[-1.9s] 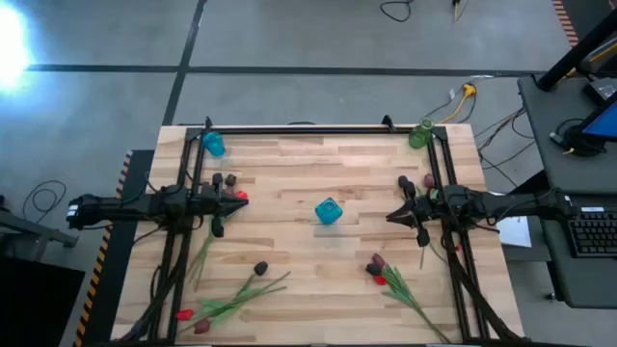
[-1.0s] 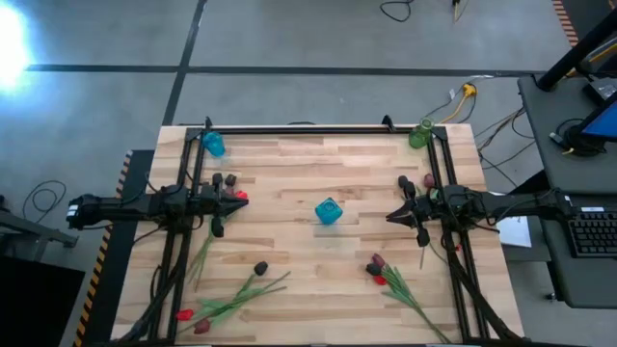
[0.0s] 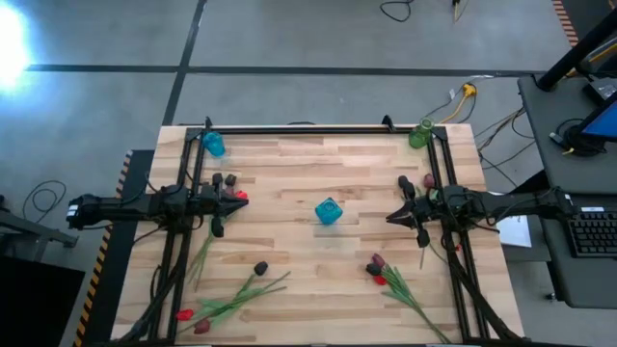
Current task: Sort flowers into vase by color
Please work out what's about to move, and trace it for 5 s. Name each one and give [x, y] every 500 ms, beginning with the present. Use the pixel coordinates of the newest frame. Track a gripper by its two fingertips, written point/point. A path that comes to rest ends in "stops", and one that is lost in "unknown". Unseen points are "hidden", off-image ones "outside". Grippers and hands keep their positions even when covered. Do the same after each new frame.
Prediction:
black tulip: [219, 216] [219, 216] [219, 216] [219, 216] [219, 216] [219, 216] [219, 216] [219, 216] [228, 209] [245, 196] [245, 200]
purple tulip: [214, 227] [214, 227] [214, 227] [214, 227] [214, 227] [214, 227] [214, 227] [214, 227] [224, 218] [240, 203] [266, 219]
red tulip: [220, 223] [220, 223] [220, 223] [220, 223] [220, 223] [220, 223] [220, 223] [220, 223] [228, 217] [240, 207] [242, 206]
robot's left gripper: [248, 203]/[248, 203] [248, 203]/[248, 203] [234, 174]/[234, 174] [249, 182]/[249, 182] [229, 181]/[239, 184] [226, 177]/[236, 179] [224, 179]/[236, 182] [224, 183]/[236, 187] [226, 186]/[234, 188] [265, 160]/[267, 160] [266, 166]/[270, 167]

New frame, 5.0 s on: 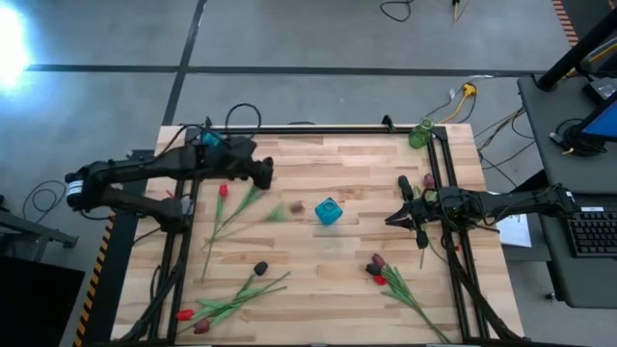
black tulip: [245, 200] [248, 201] [252, 203] [256, 205] [262, 195] [270, 167] [278, 139] [302, 148] [326, 165] [332, 176] [332, 186]
robot's left gripper: [266, 166]/[270, 167] [281, 172]/[290, 176] [276, 179]/[286, 188] [277, 193]/[284, 201] [283, 196]/[283, 197] [267, 129]/[267, 129] [271, 112]/[271, 112] [309, 135]/[309, 135] [333, 159]/[333, 159] [339, 170]/[339, 170] [337, 176]/[337, 182]
robot's right gripper: [385, 224]/[385, 223] [385, 224]/[385, 223] [385, 224]/[385, 223] [385, 224]/[385, 223] [385, 224]/[385, 223] [383, 207]/[383, 206] [388, 181]/[389, 180] [408, 154]/[408, 153] [397, 149]/[397, 148] [399, 146]/[400, 144] [378, 167]/[378, 166]

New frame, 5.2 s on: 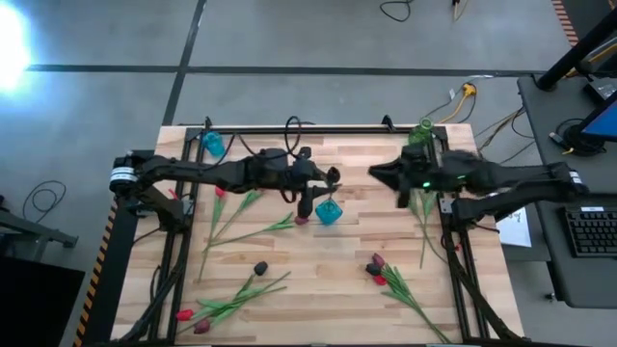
black tulip: [332, 189] [334, 181] [337, 173] stops
black tulip: [401, 293] [401, 293] [401, 293] [401, 293] [401, 293] [401, 293] [401, 290] [398, 274] [360, 268] [346, 221] [343, 184]
robot's left gripper: [334, 179]/[335, 188] [315, 176]/[316, 188] [294, 175]/[298, 186] [300, 210]/[304, 221] [304, 230]/[306, 243] [274, 245]/[274, 259] [252, 251]/[252, 263] [251, 249]/[251, 261] [227, 240]/[225, 252] [227, 219]/[226, 231] [224, 206]/[224, 219]
robot's right gripper: [366, 171]/[367, 169] [368, 204]/[370, 202] [371, 240]/[372, 239] [371, 275]/[372, 273] [379, 282]/[383, 275] [376, 279]/[381, 272] [376, 276]/[381, 270] [370, 268]/[370, 268] [338, 261]/[339, 261] [348, 190]/[349, 189] [352, 166]/[352, 165]

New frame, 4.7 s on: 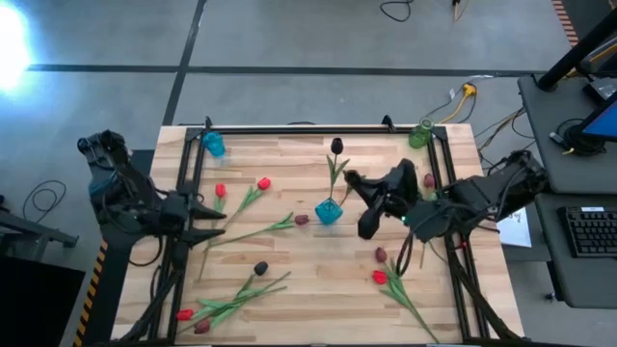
black tulip: [348, 191] [340, 180] [334, 186] [326, 176] [329, 172] stops
black tulip: [417, 212] [417, 212] [417, 212] [417, 212] [417, 212] [417, 212] [417, 212] [417, 212] [404, 204] [380, 205] [355, 201]
robot's left gripper: [226, 218]/[225, 231] [225, 207]/[225, 220] [226, 209]/[226, 222] [222, 209]/[221, 222] [223, 216]/[221, 229] [224, 219]/[222, 232] [237, 214]/[237, 227] [247, 188]/[250, 201] [240, 192]/[242, 203] [248, 202]/[251, 212] [255, 186]/[260, 194]
robot's right gripper: [352, 180]/[353, 179] [341, 171]/[341, 171] [331, 180]/[333, 178] [334, 183]/[346, 175] [382, 191]/[398, 185] [391, 210]/[405, 205] [402, 192]/[410, 189] [403, 193]/[407, 191] [393, 189]/[393, 189] [378, 208]/[378, 208] [352, 191]/[352, 190]

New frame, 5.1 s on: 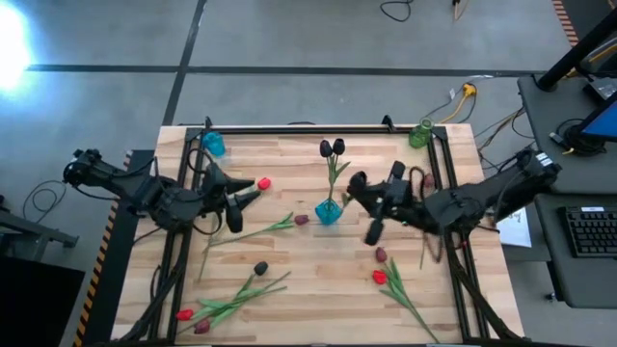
black tulip: [350, 196] [340, 188] [344, 191] [346, 191] [347, 194] [347, 196] [346, 194] [347, 193] [337, 212] [322, 218] [325, 220]
robot's left gripper: [255, 182]/[260, 191] [255, 179]/[261, 187] [245, 171]/[250, 180] [234, 169]/[238, 179] [234, 175]/[237, 186] [234, 178]/[238, 188] [233, 181]/[236, 192] [234, 186]/[237, 197] [237, 211]/[239, 226] [220, 273]/[219, 291] [230, 277]/[238, 292]
robot's right gripper: [347, 188]/[347, 187] [339, 177]/[339, 177] [343, 182]/[347, 178] [339, 191]/[348, 181] [340, 204]/[350, 193] [341, 200]/[352, 188] [357, 193]/[369, 179] [361, 176]/[373, 161] [365, 165]/[378, 151] [346, 193]/[357, 178] [347, 229]/[355, 210]

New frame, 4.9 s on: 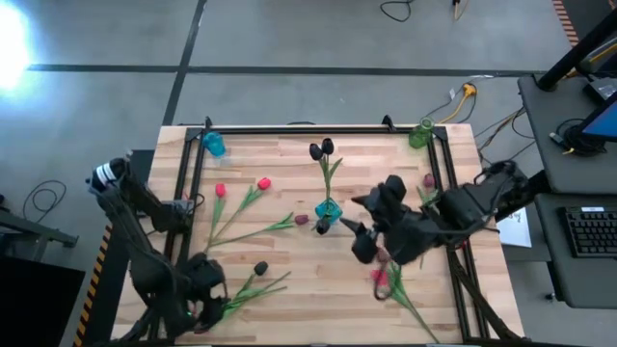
black tulip: [237, 294] [237, 294] [237, 294] [241, 266] [244, 222] [265, 217] [264, 182] [280, 175] [296, 185] [309, 189] [319, 192]
red tulip: [222, 306] [222, 306] [222, 306] [230, 293] [246, 276] stops
robot's left gripper: [225, 281]/[231, 299] [243, 271]/[255, 281] [249, 273]/[256, 277] [258, 254]/[258, 254] [248, 205]/[248, 205] [271, 208]/[271, 208] [263, 174]/[263, 174] [274, 161]/[274, 161] [288, 174]/[288, 174] [304, 175]/[304, 175] [321, 182]/[321, 182]
robot's right gripper: [343, 220]/[353, 202] [377, 281]/[380, 258] [386, 299]/[388, 275] [388, 288]/[391, 264] [388, 284]/[391, 260] [383, 252]/[391, 229] [378, 254]/[385, 233] [367, 267]/[375, 246] stops

